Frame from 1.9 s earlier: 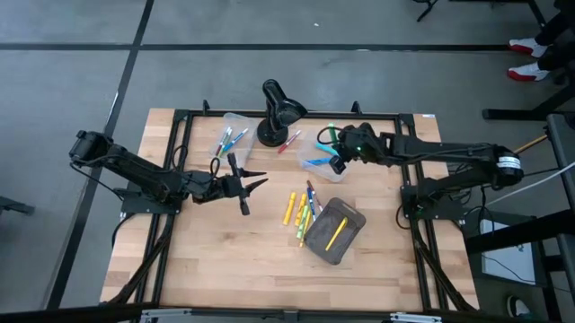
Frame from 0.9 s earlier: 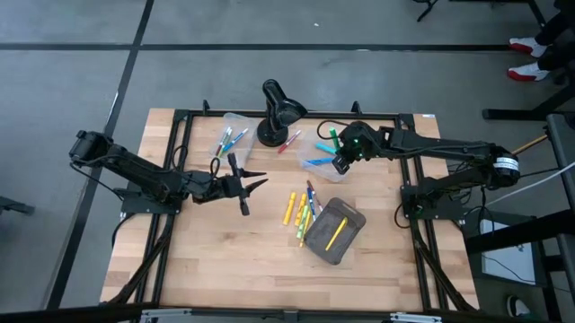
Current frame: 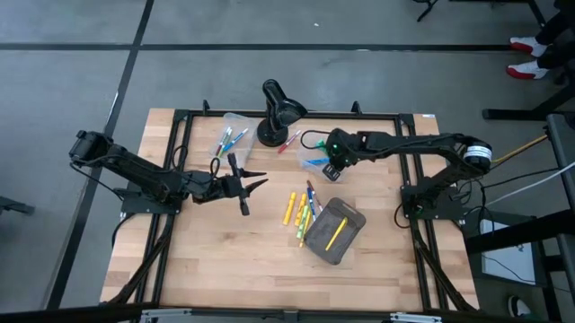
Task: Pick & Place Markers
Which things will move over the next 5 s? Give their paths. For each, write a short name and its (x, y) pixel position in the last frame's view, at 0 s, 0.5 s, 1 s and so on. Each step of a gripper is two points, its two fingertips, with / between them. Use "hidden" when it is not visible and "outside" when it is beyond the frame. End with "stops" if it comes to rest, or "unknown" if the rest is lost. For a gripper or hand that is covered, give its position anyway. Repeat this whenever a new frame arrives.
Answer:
green marker: (327, 152) (327, 152) (328, 151) (321, 158) (318, 165) (318, 170) stops
robot's left gripper: (267, 174)/(268, 178) (267, 174)/(268, 178) (267, 174)/(268, 178) (267, 174)/(268, 178) (267, 173)/(268, 178) (257, 184)/(256, 189) (242, 181)/(240, 186) (226, 181)/(224, 185) (220, 174)/(218, 178) (226, 151)/(226, 155) (229, 154)/(230, 157)

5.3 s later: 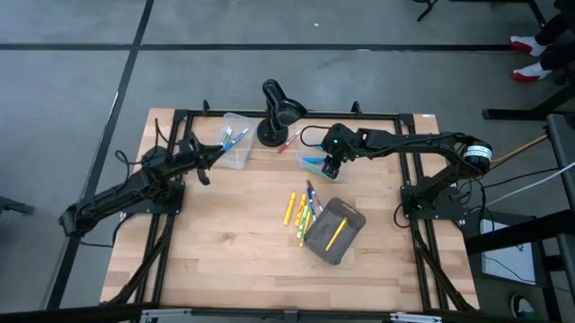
yellow marker: (289, 208) (289, 208) (289, 208) (289, 208) (289, 208) (289, 208) (289, 208) (289, 208) (289, 208) (284, 208) (277, 208)
robot's left gripper: (224, 147)/(225, 151) (223, 148)/(224, 152) (227, 160)/(228, 164) (229, 172)/(229, 176) stops
robot's right gripper: (323, 159)/(327, 151) (313, 167)/(316, 159) (307, 186)/(308, 177) (303, 191)/(303, 181) (300, 196)/(299, 186) (291, 204)/(287, 194) (287, 200)/(281, 192) (293, 205)/(286, 198) (293, 208)/(286, 202) (289, 207)/(286, 205) (276, 211)/(275, 208)

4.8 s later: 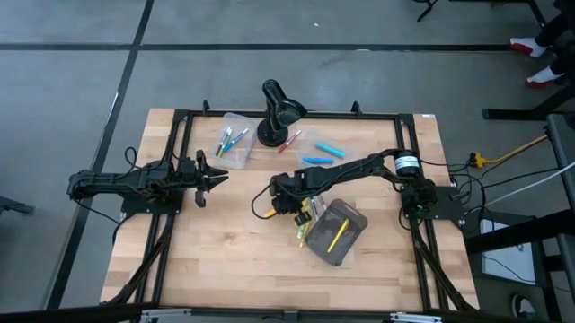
yellow marker: (279, 207) (274, 209) (270, 210) (285, 189) (302, 168) (312, 155) (326, 150) (330, 148) (327, 143) (325, 145) (325, 148)
robot's right gripper: (283, 208)/(282, 205) (273, 213)/(272, 210) (278, 208)/(276, 205) (294, 191)/(293, 187) (311, 170)/(311, 166) (322, 160)/(323, 156) (333, 153)/(334, 150) (335, 152)/(336, 149) (328, 146)/(330, 143) (327, 149)/(329, 146) (328, 154)/(330, 150)

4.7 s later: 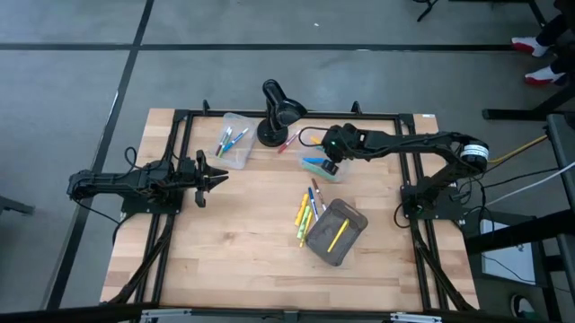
dark gray case: (336, 232) (336, 232) (336, 232) (336, 232) (336, 232) (338, 232) (350, 231) (364, 230) (368, 230) stops
thin yellow pen: (338, 235) (338, 235) (338, 235) (338, 235) (338, 235) (340, 235) (350, 234) (363, 232) (368, 232) stops
robot's right gripper: (327, 150)/(329, 147) (329, 154)/(331, 151) (330, 155)/(334, 149) (308, 156)/(315, 148) (289, 194)/(292, 182) (287, 230)/(288, 220) (311, 240)/(313, 231) (343, 226)/(347, 218) (314, 215)/(320, 207) (296, 223)/(300, 214) (288, 220)/(292, 211)

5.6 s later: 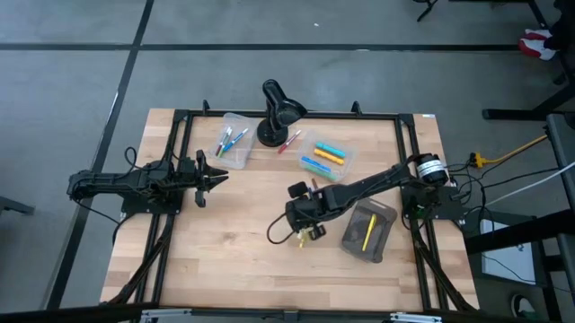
yellow marker: hidden hidden hidden hidden (293, 205) (270, 201) (271, 192) (272, 184) (279, 178) (295, 177) (311, 176)
robot's right gripper: (297, 217)/(294, 208) (301, 212)/(296, 205) (302, 209)/(297, 203) (303, 210)/(297, 204) (296, 209)/(295, 206) (270, 207)/(270, 203) (254, 202)/(254, 198) (260, 193)/(261, 190) (283, 174)/(284, 170) (305, 167)/(307, 163) (316, 177)/(317, 174)

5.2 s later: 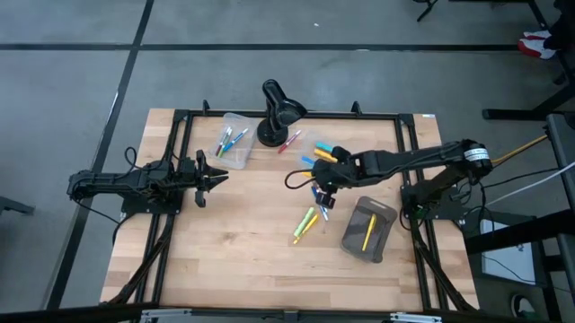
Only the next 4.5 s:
yellow marker: (317, 176) (330, 168) (329, 159) (340, 162) (330, 150) (328, 149) (326, 149) (326, 152) (325, 155) (324, 157)
robot's right gripper: (318, 179)/(319, 175) (332, 170)/(334, 166) (336, 164)/(337, 160) (339, 162)/(340, 159) (329, 150)/(331, 147) (326, 151)/(329, 149) (326, 150)/(328, 148) (327, 151)/(329, 148) (325, 158)/(327, 154) (324, 159)/(327, 154)

